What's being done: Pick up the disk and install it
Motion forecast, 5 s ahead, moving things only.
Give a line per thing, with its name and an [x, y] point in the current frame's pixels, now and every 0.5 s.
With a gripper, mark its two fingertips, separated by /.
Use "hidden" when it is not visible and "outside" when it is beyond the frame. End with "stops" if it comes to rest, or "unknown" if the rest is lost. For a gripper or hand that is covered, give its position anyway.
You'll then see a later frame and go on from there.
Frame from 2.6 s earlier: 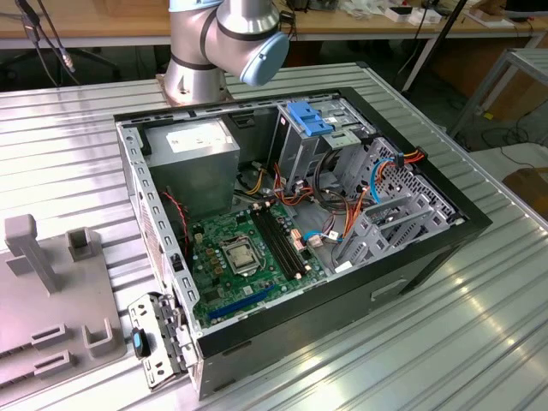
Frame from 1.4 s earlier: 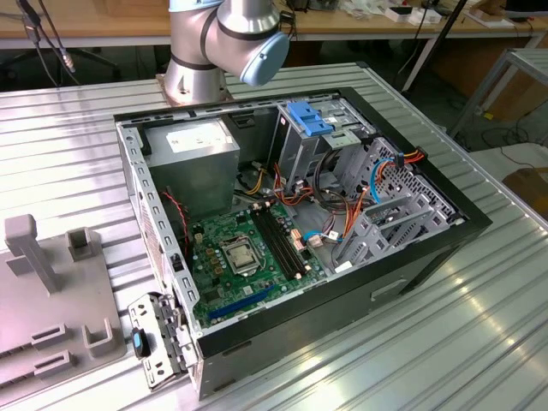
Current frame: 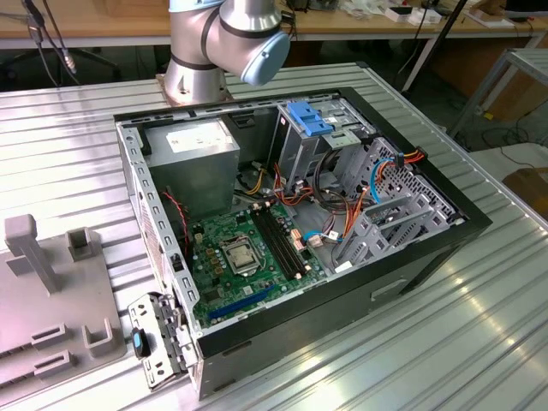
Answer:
hard disk in blue caddy: hidden [1, 94] [2, 79] [5, 53] [15, 46] [26, 45] [50, 45] [76, 45] [104, 45] [131, 48] [153, 50]
gripper: outside outside outside outside outside outside outside outside outside outside outside/[126, 0]

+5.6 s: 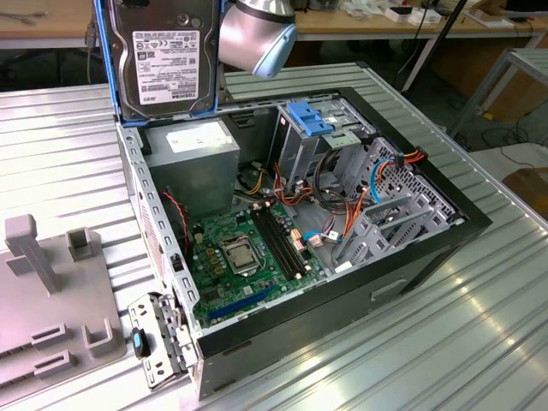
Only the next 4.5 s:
hard disk in blue caddy: [164, 54] [171, 51] [177, 47] [184, 52] [195, 57] [217, 56] [238, 57] [259, 62] [274, 65] [290, 67]
gripper: outside/[141, 8] outside/[151, 8] outside/[158, 5] outside/[164, 11] [166, 5]/[176, 21] [191, 7]/[201, 23] [226, 11]/[237, 26] [244, 18]/[255, 33] [261, 24]/[273, 39] [277, 27]/[289, 41]

